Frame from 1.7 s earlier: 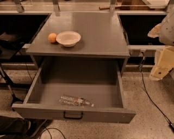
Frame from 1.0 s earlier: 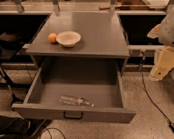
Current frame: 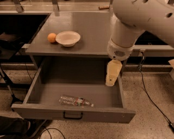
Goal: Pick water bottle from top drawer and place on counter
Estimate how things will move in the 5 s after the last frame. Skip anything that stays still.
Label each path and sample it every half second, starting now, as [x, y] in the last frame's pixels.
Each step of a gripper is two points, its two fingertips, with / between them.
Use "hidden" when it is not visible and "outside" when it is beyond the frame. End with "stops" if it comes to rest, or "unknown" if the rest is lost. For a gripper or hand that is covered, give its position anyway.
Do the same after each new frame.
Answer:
robot gripper with yellow fingers: [110, 85]/[111, 52] [96, 90]/[98, 61] [82, 96]/[85, 69] [77, 98]/[83, 73] [74, 99]/[82, 77] [71, 101]/[81, 80] [68, 105]/[79, 84] [65, 107]/[77, 86] [65, 107]/[76, 86] [63, 107]/[75, 86] [60, 107]/[73, 86]

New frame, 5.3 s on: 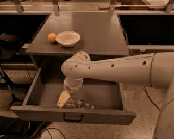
clear plastic water bottle: [75, 103] [75, 103] [75, 103] [76, 103] [76, 103] [76, 102] [76, 101] [79, 94] [74, 94] [75, 94] [77, 91]
robot gripper with yellow fingers: [59, 107]/[72, 86] [58, 107]/[71, 86] [57, 106]/[70, 86] [57, 106]/[71, 86] [58, 105]/[71, 85] [60, 105]/[74, 84] [61, 104]/[75, 84] [66, 100]/[80, 85] [67, 99]/[80, 87] [69, 98]/[79, 87] [72, 95]/[80, 86]

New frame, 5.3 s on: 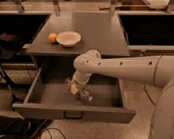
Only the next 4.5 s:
clear plastic water bottle: [78, 89] [83, 73] [90, 56] [99, 41] [102, 32] [101, 28] [101, 34] [99, 38] [97, 41] [96, 42]
robot gripper with yellow fingers: [73, 93]/[80, 86] [79, 78]/[85, 70] [85, 62]/[90, 52] [95, 49]/[98, 37] [97, 40]/[100, 28] [97, 35]/[102, 25] [95, 40]/[104, 30] [93, 43]/[102, 34] [92, 45]/[101, 36] [90, 47]/[101, 38]

